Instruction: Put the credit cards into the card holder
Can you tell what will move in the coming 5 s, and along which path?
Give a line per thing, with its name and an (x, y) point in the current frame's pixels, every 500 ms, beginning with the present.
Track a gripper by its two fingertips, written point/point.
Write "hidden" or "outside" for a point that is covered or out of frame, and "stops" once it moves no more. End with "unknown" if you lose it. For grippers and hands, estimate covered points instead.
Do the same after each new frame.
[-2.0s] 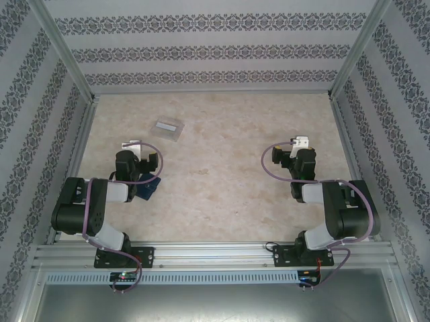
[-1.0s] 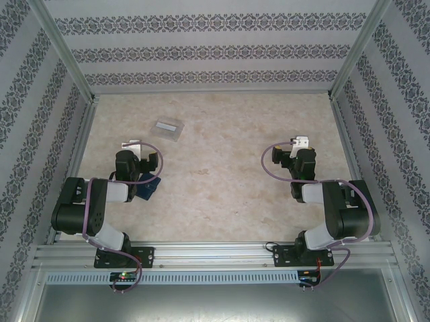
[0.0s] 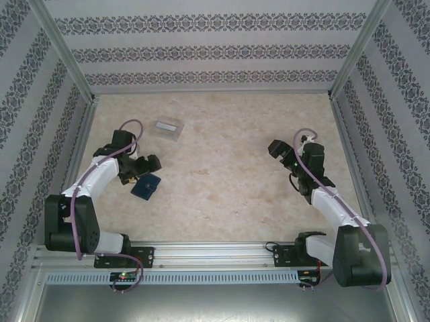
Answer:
dark blue card holder wallet: (146, 186) (156, 187) (173, 191) (173, 191) (174, 191) (185, 188) (186, 187) (188, 187) (189, 187) (186, 187) (189, 183)
robot's left gripper: (136, 177)/(157, 168) (157, 190)/(172, 176) (176, 166)/(194, 155) (157, 189)/(179, 185) (164, 197)/(182, 188) (179, 198)/(193, 191) (170, 189)/(180, 185) (175, 188)/(180, 186) (178, 188)/(182, 185) (177, 186)/(181, 184) (180, 181)/(180, 180)
robot's right gripper: (272, 144)/(287, 155) (253, 147)/(272, 154) (244, 155)/(264, 161) (238, 159)/(258, 164) (237, 161)/(257, 166) (225, 174)/(240, 176) (207, 180)/(219, 180) (191, 180)/(201, 180) (190, 182)/(198, 182) stops

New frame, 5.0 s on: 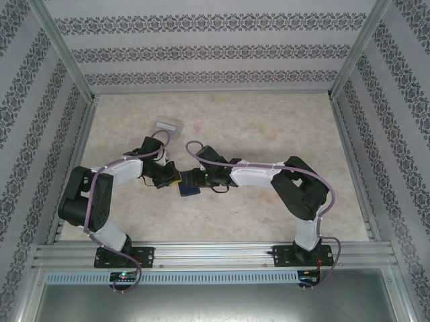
dark blue card holder wallet: (189, 183) (193, 176) (195, 175) (196, 177) (199, 180) (205, 184) (206, 183) (201, 182) (207, 181) (213, 180) (223, 180)
robot's left gripper: (180, 181)/(180, 180) (183, 173)/(184, 173) (187, 172)/(187, 172) (188, 173)/(188, 173) (188, 175)/(189, 175) (190, 182)/(198, 176) (190, 177)/(202, 167) (188, 177)/(200, 167) (184, 179)/(195, 171) (184, 183)/(194, 176) (193, 186)/(204, 178)
robot's right gripper: (190, 181)/(198, 182) (190, 182)/(198, 179) (194, 179)/(203, 175) (197, 176)/(201, 174) (208, 175)/(209, 175) (219, 175)/(220, 175) (214, 173)/(214, 173) (209, 169)/(209, 169) (212, 167)/(212, 167) (233, 170)/(233, 170) (251, 176)/(252, 176)

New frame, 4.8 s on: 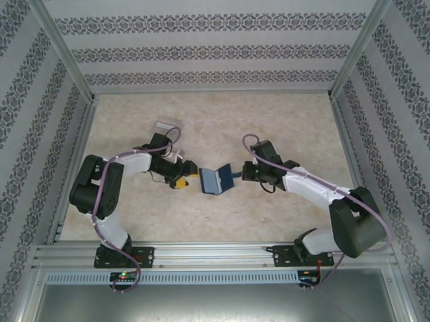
dark blue card holder wallet: (217, 180) (232, 181) (233, 180) (232, 181) (232, 181) (232, 181) (227, 182) stops
robot's left gripper: (189, 184)/(199, 176) (197, 179)/(208, 171) (200, 173)/(211, 165) (206, 175)/(218, 168) (216, 174)/(228, 170) (220, 180)/(226, 179) (211, 186)/(218, 186) (207, 185)/(214, 184) (207, 185)/(214, 184) (207, 185)/(215, 184) (202, 182)/(213, 180)
robot's right gripper: (245, 171)/(246, 172) (253, 178)/(253, 178) (247, 171)/(248, 171) (245, 173)/(246, 173) (245, 173)/(246, 173) (246, 172)/(246, 172) (254, 176)/(254, 176) (247, 169)/(249, 169) (246, 167)/(249, 168) (229, 173)/(233, 173) (233, 180)/(238, 180)

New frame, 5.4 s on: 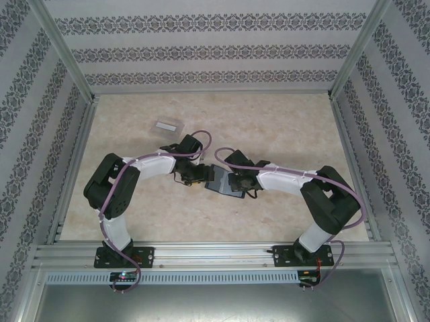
clear plastic card stand: (167, 129) (167, 129) (167, 129) (167, 129) (167, 129) (167, 129) (168, 130) (174, 134) (183, 142) (188, 148) (188, 148)
robot's left gripper: (199, 182)/(211, 180) (192, 182)/(206, 181) (183, 176)/(200, 177) (157, 153)/(179, 149) (148, 138)/(166, 128) (151, 137)/(161, 127) (156, 139)/(160, 134) (161, 135)/(161, 135) (170, 142)/(170, 142) (171, 143)/(178, 139) (178, 141)/(189, 137)
robot's right gripper: (236, 184)/(240, 183) (235, 182)/(240, 182) (236, 181)/(241, 180) (230, 170)/(240, 170) (234, 162)/(245, 163) stops

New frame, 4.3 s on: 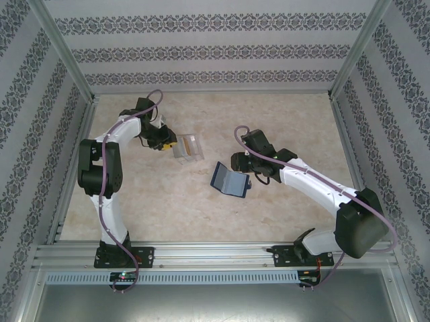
teal credit card: hidden hidden hidden hidden hidden hidden (185, 146) (188, 146) (183, 140) (194, 135) (203, 137)
robot's left gripper: (172, 146)/(176, 144) (169, 138)/(179, 133) (176, 149)/(188, 143) (179, 147)/(190, 142) (181, 148)/(192, 143) (184, 144)/(193, 140) (186, 144)/(190, 142) (187, 145)/(187, 145) (179, 137)/(179, 137) (187, 133)/(187, 133) (196, 137)/(196, 137)
robot's right gripper: (235, 162)/(246, 162) (235, 162)/(246, 162) (235, 161)/(246, 161) (236, 160)/(248, 160) (237, 161)/(249, 161) (238, 163)/(250, 163) (240, 165)/(252, 166) (241, 165)/(252, 166) (237, 152)/(249, 153) (224, 137)/(235, 135) (209, 144)/(217, 142)

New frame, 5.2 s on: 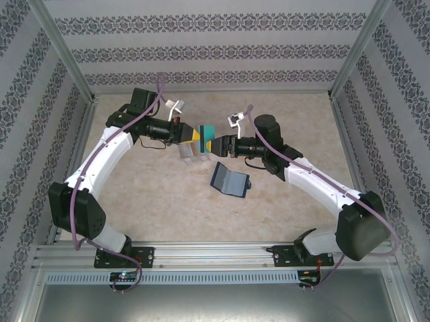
teal credit card: (207, 139) (210, 143) (213, 149) (217, 156) (215, 155) (210, 150) (206, 148) (202, 146) (205, 140) (206, 143) (209, 143)
robot's left gripper: (199, 138)/(199, 138) (202, 143)/(202, 143) (197, 150)/(205, 143) (193, 151)/(203, 138) (194, 154)/(203, 143) (201, 152)/(206, 144) (205, 147)/(205, 147) (202, 141)/(202, 141) (204, 134)/(204, 134) (206, 137)/(206, 137) (209, 139)/(209, 139)
robot's right gripper: (207, 145)/(214, 144) (215, 144)/(216, 144) (221, 147)/(221, 147) (222, 165)/(222, 164) (218, 159)/(218, 159) (207, 157)/(207, 156) (204, 158)/(207, 153) (215, 151)/(222, 151) (219, 141)/(220, 154) (215, 138)/(214, 151) (213, 145)/(212, 150)

